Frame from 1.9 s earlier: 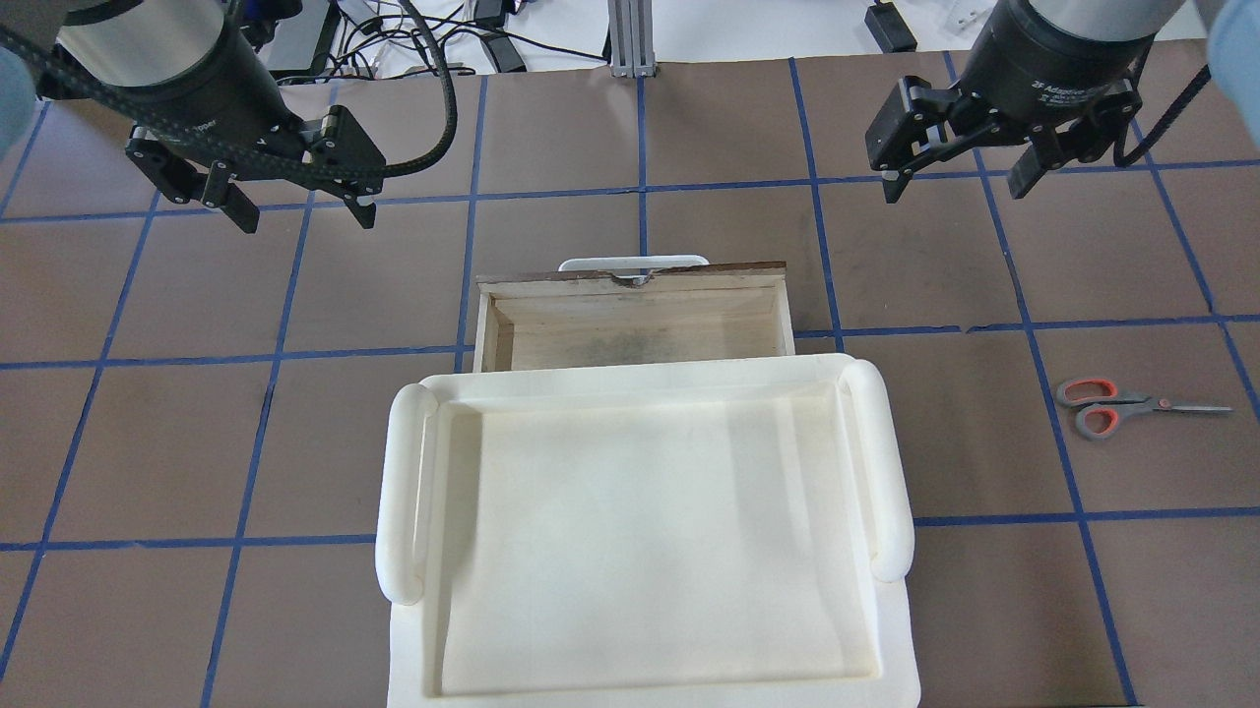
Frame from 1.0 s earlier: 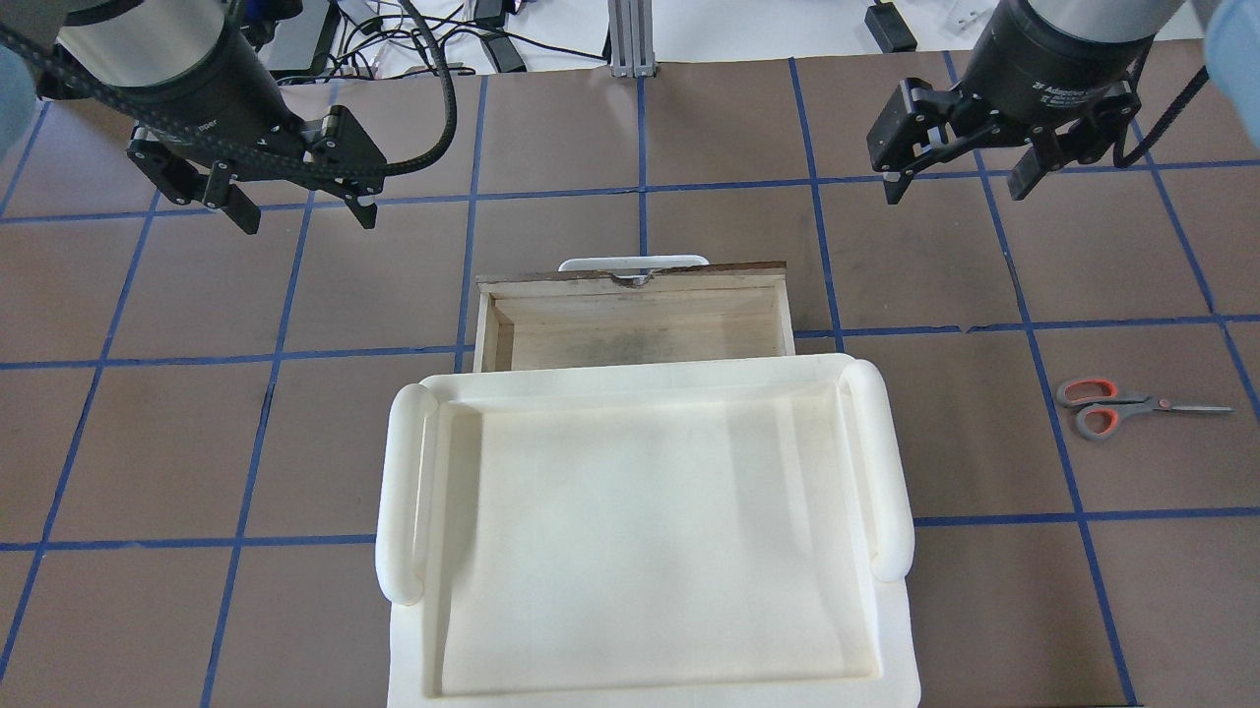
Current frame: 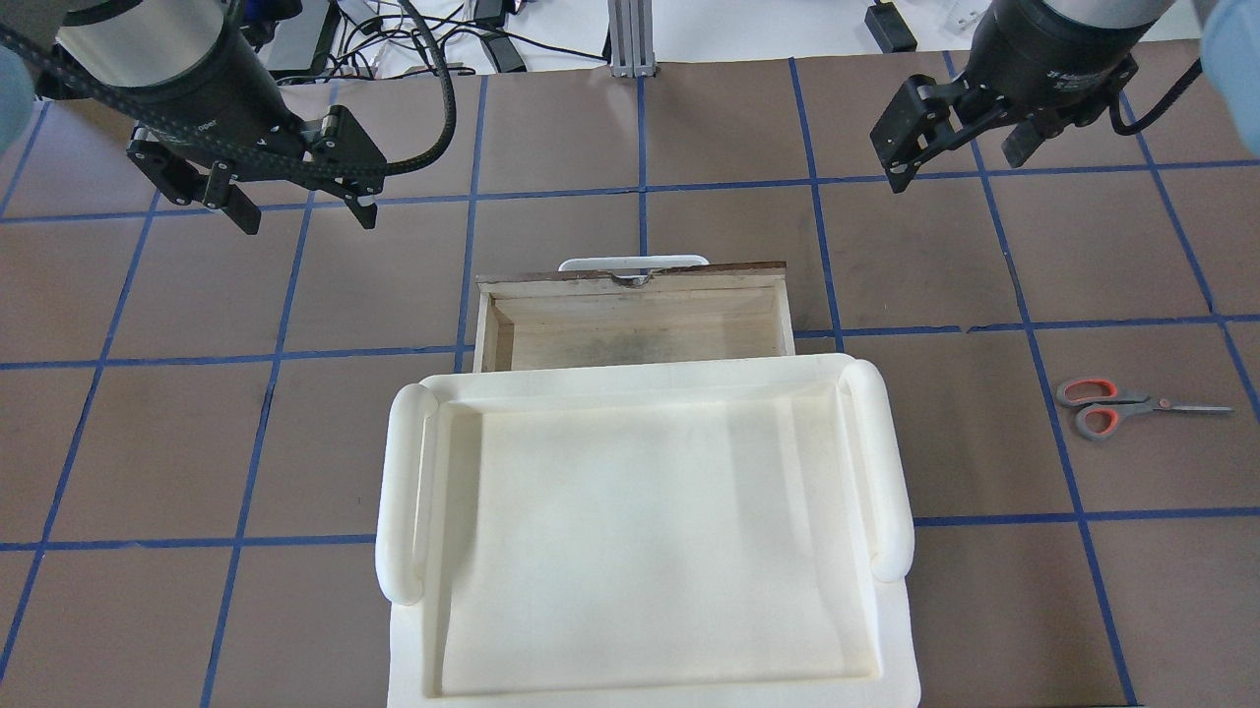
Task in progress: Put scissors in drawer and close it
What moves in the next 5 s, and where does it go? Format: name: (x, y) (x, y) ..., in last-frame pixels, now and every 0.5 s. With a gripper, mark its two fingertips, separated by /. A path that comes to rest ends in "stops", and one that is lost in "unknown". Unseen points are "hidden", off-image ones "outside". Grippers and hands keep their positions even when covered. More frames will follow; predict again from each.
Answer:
robot's right gripper: (897, 181)/(1005, 159) (977, 220)/(1071, 181) (1043, 307)/(1118, 253) (1096, 386)/(1141, 328) (1141, 412)/(1155, 351) (1157, 413)/(1141, 351) (1172, 439)/(1143, 379) (1165, 445)/(1141, 384) (1149, 440)/(1129, 382) (1146, 437)/(1128, 385) (1143, 426)/(1132, 393)

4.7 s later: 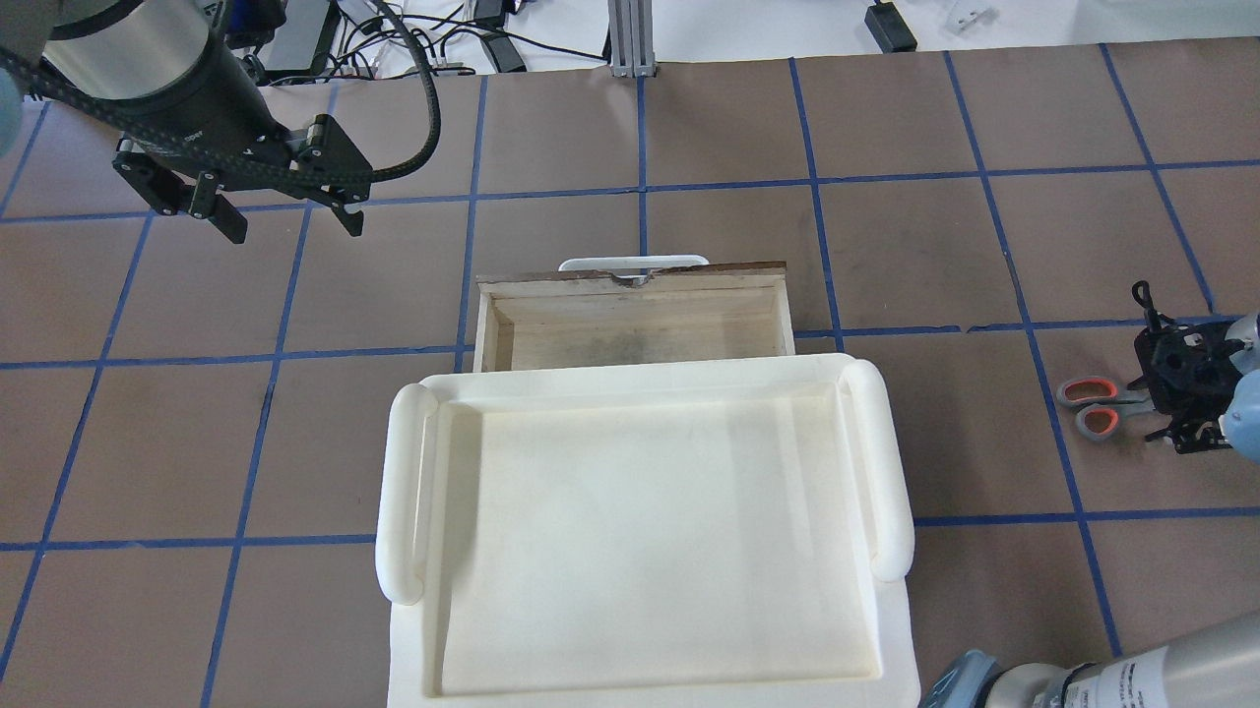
orange and grey scissors: (1136, 407) (1141, 411) (1146, 404) (1169, 349) (1171, 290) (1087, 251) (890, 260) (730, 280) (648, 309) (615, 337) (617, 358)
robot's right gripper: (1145, 436)/(1128, 387) (1143, 420)/(1135, 395) (1152, 413)/(1144, 391) (1181, 375)/(1173, 353) (1179, 285)/(1170, 261) (1090, 227)/(1080, 200) (893, 253)/(888, 225) (729, 293)/(726, 266) (631, 328)/(628, 303) (619, 351)/(616, 328) (623, 371)/(619, 330)

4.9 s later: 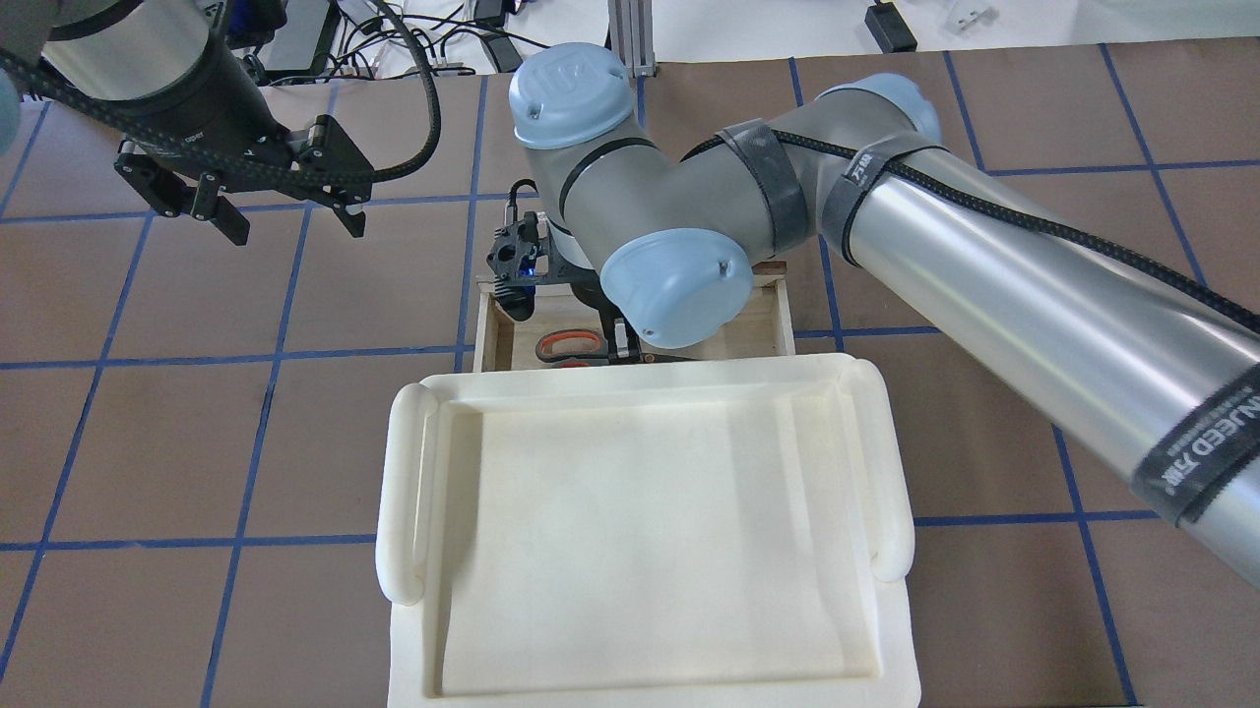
robot's left gripper: (250, 235)/(358, 227) (250, 235)/(358, 227) (250, 235)/(358, 227) (250, 235)/(358, 228) (253, 236)/(361, 228) (254, 237)/(361, 229) (278, 227)/(381, 220) (394, 178)/(485, 175) (515, 170)/(597, 171) (558, 200)/(634, 208) (560, 235)/(637, 241)
robot's right gripper: (622, 366)/(619, 334) (629, 363)/(620, 285) (678, 309)/(685, 214) (759, 279)/(823, 188) (773, 271)/(886, 218) (843, 207)/(968, 182) (857, 190)/(985, 185) stops

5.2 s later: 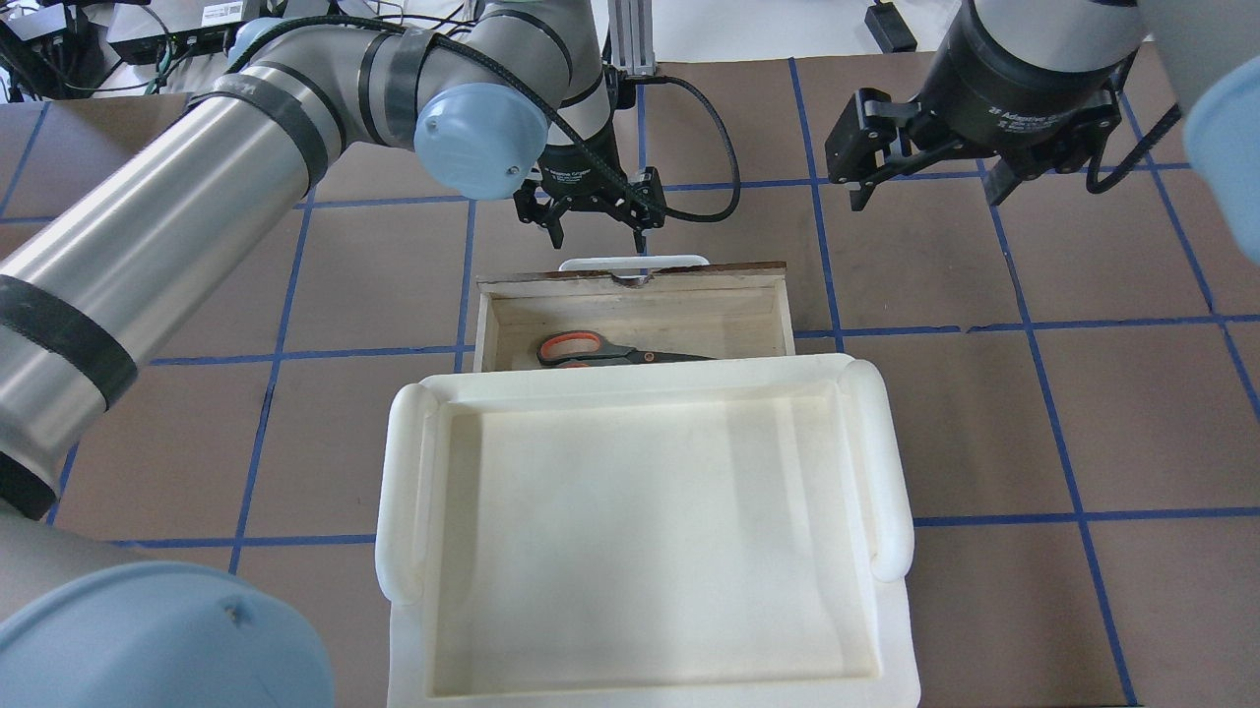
wooden drawer with white handle: (634, 330) (634, 330) (634, 331) (633, 335) (632, 340) (629, 363) (630, 390) (633, 409) stops
robot's left gripper: (563, 240)/(639, 243) (580, 240)/(656, 232) (592, 253)/(667, 241) (600, 268)/(678, 257) (598, 282)/(678, 272) (578, 301)/(660, 296) (567, 326)/(650, 324) (560, 355)/(647, 357) (559, 360)/(645, 362) (558, 322)/(643, 320) (562, 321)/(643, 322)

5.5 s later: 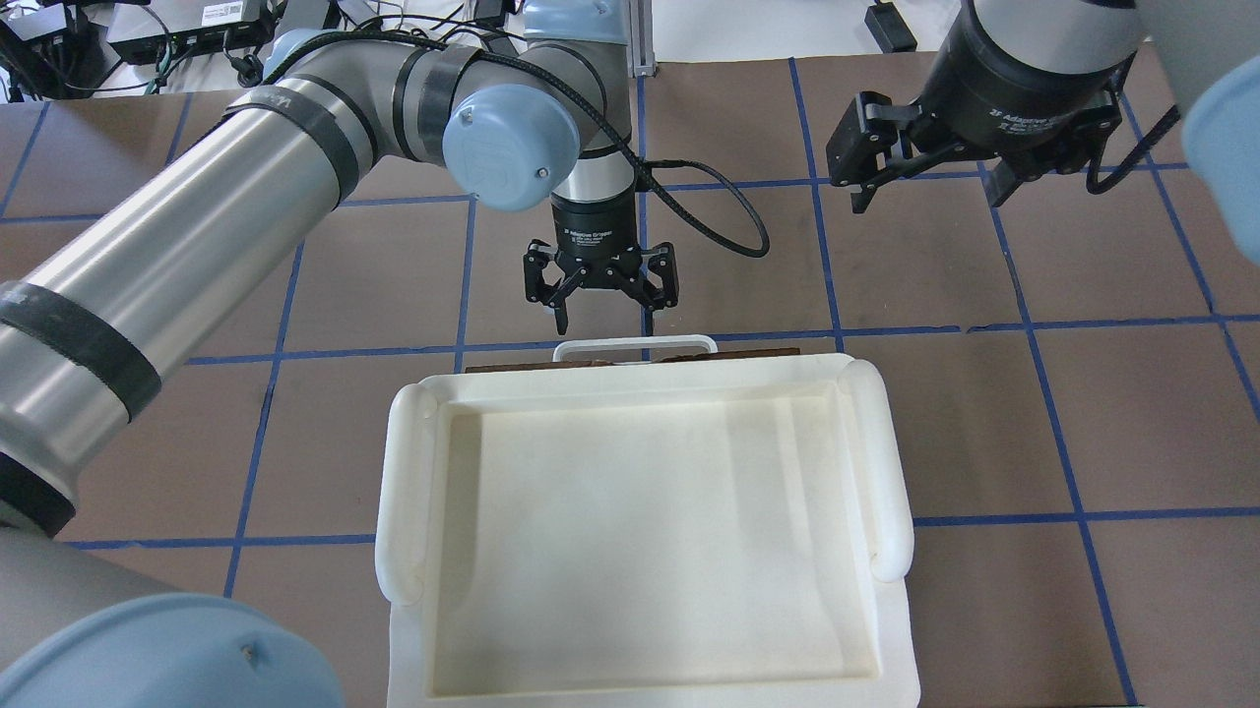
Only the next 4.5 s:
robot's left gripper: (569, 333)/(649, 336) (571, 358)/(652, 361) (575, 374)/(657, 375) (570, 380)/(652, 381) (564, 368)/(647, 369) (471, 270)/(562, 280) (365, 217)/(470, 227) (290, 204)/(397, 204) (266, 208)/(370, 198) (250, 229)/(358, 220)

